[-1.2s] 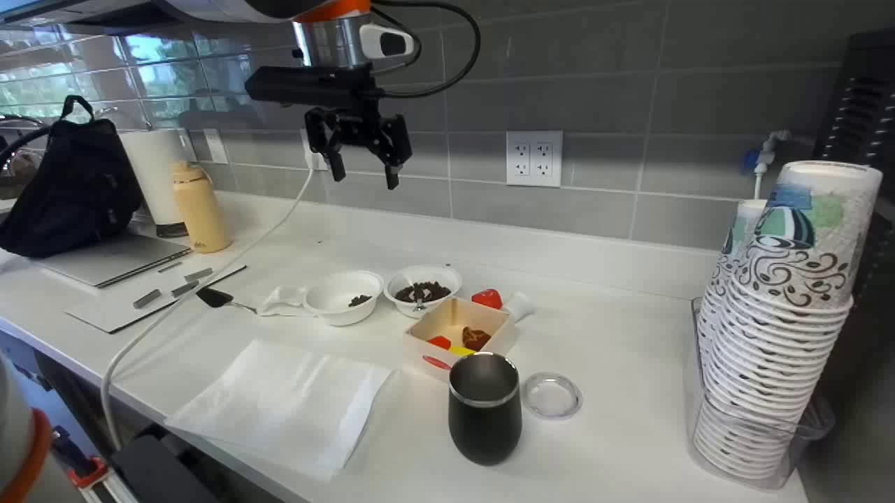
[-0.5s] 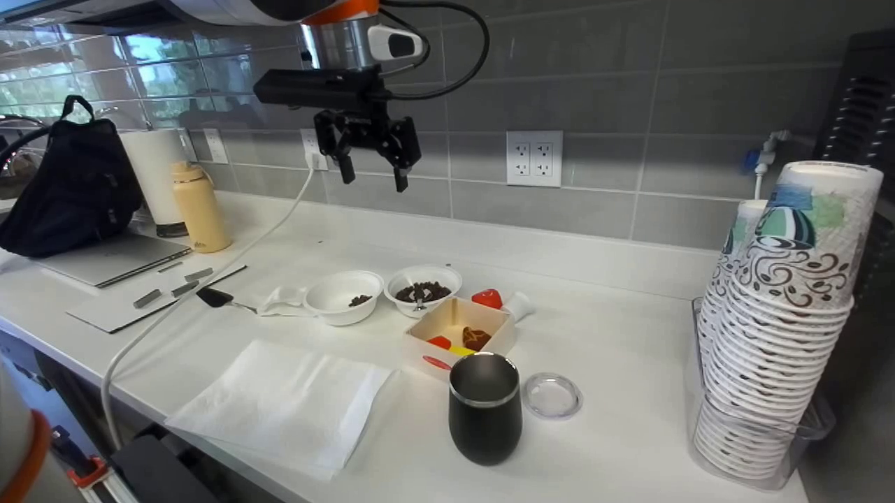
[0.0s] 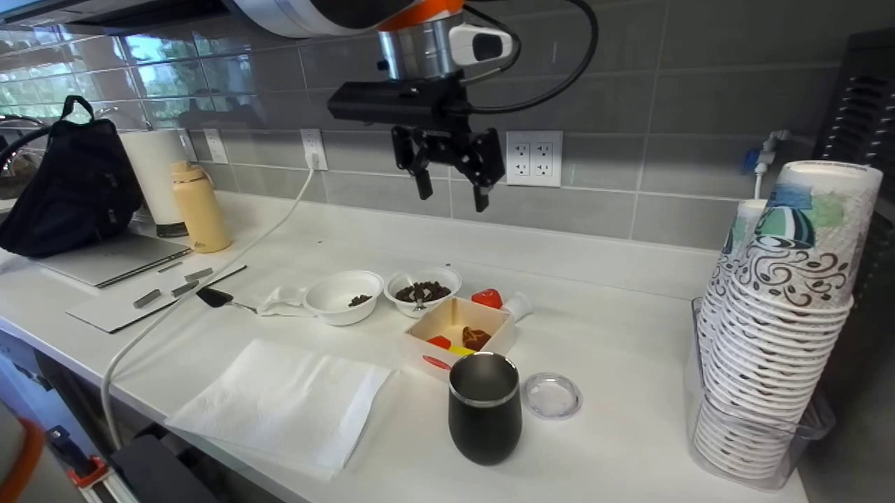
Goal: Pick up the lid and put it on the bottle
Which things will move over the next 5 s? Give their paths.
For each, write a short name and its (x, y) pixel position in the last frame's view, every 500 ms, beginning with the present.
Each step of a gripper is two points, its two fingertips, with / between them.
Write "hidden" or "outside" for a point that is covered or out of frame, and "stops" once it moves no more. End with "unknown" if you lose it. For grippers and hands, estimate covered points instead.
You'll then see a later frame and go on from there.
clear plastic lid: (551, 395) (551, 395) (551, 395) (551, 395) (551, 395) (551, 395) (551, 395) (551, 395) (551, 395) (547, 386) (534, 359)
gripper: (481, 209)/(429, 199) (543, 267)/(488, 247) (554, 324)/(502, 297) (562, 360)/(513, 330) (566, 386)/(519, 354) (571, 399)/(524, 366) (574, 409)/(529, 375) (578, 411)/(533, 377) (574, 413)/(533, 381) (576, 410)/(535, 378) (583, 367)/(541, 338)

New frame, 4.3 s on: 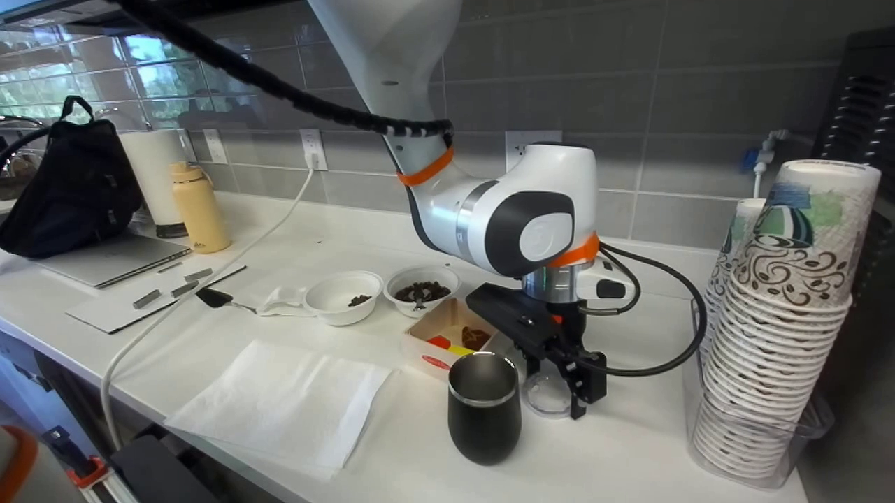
clear plastic lid: (551, 395) (538, 368) (526, 341) (508, 320) (479, 338) (472, 349) (472, 363) (476, 371) stops
gripper: (575, 412)/(534, 380) (583, 384)/(541, 355) (575, 345)/(530, 318) (539, 336)/(491, 308) (514, 358)/(462, 328) (509, 366)/(457, 336) (505, 383)/(455, 350) (508, 389)/(459, 356) (512, 386)/(464, 353) stops

